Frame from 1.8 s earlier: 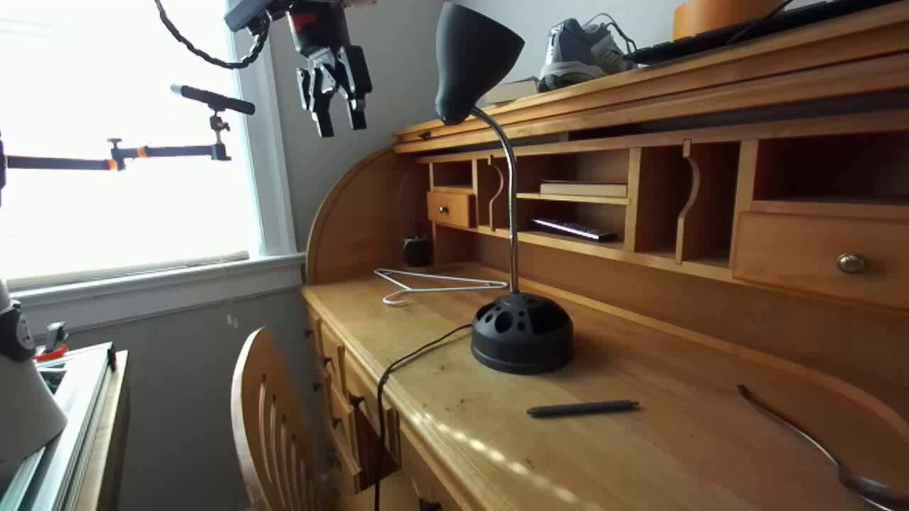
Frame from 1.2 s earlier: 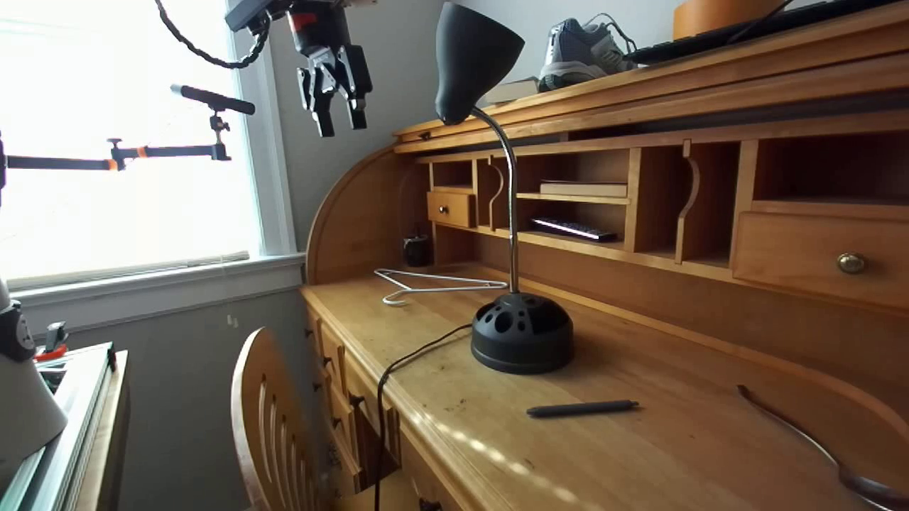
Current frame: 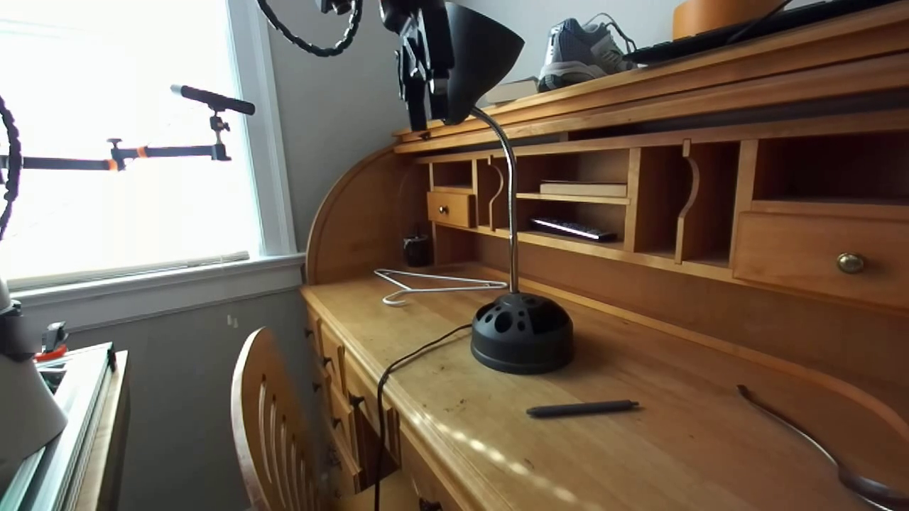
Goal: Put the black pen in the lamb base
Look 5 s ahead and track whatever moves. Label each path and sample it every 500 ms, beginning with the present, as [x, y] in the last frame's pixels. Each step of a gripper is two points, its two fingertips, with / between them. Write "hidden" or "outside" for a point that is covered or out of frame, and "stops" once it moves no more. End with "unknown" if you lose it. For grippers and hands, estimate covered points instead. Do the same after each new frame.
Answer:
gripper: [442, 120]/[421, 132] [478, 136]/[456, 146] [550, 172]/[510, 183] [575, 202]/[529, 208] [579, 208]/[534, 212] [607, 273]/[558, 264] [650, 329]/[595, 308] [675, 369]/[617, 340] [675, 401]/[618, 365] [667, 426]/[617, 385] [651, 435]/[617, 397]

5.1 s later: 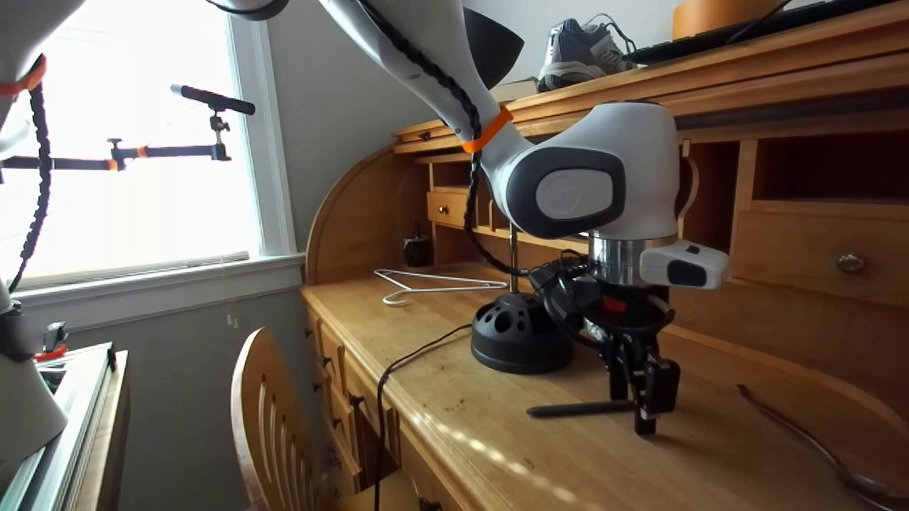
black pen: [582, 409] [582, 412] [581, 390] [576, 366] [570, 342] [563, 322] [554, 305] [552, 295] [553, 291] [555, 287] [554, 294]
gripper: [648, 433]/[620, 401] [634, 420]/[629, 413] [631, 404]/[628, 397] [645, 365]/[641, 361] [625, 342]/[620, 338] [609, 311]/[605, 307] [597, 286]/[594, 283] [589, 275]/[585, 271] [587, 262]/[584, 258] [587, 259]/[584, 255] [592, 270]/[589, 265]

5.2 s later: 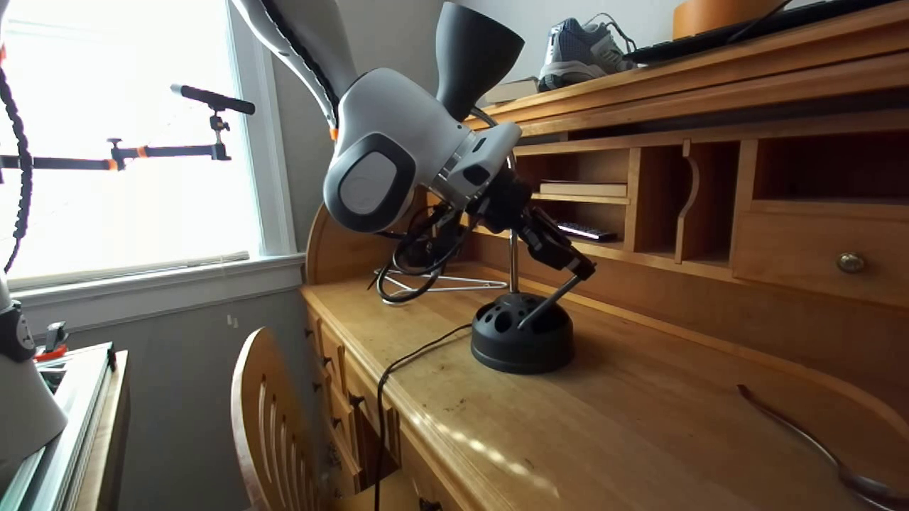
gripper: [589, 274]/[586, 269] [581, 267]/[578, 262] [580, 270]/[578, 265] [581, 269]/[578, 264] [582, 269]/[579, 265] [579, 271]/[576, 266] [578, 266]/[575, 262] [573, 269]/[571, 265] [567, 267]/[565, 262] [562, 263]/[560, 259] [560, 256]/[558, 252]

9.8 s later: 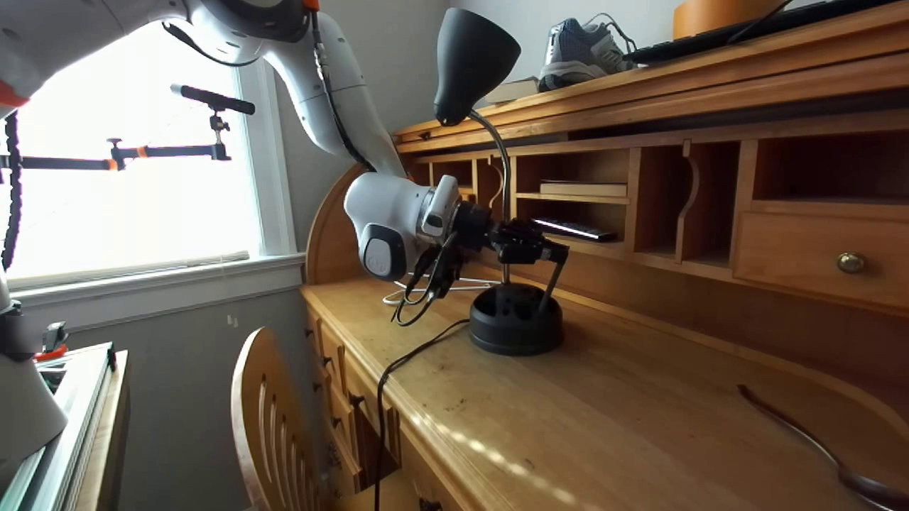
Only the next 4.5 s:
gripper: [566, 257]/[566, 253] [554, 278]/[554, 263] [551, 274]/[552, 248] [559, 254]/[560, 228] [560, 241]/[562, 215] [541, 247]/[540, 224] [526, 253]/[521, 235] [496, 311]/[480, 289] [497, 303]/[462, 286] [487, 226]/[444, 219]

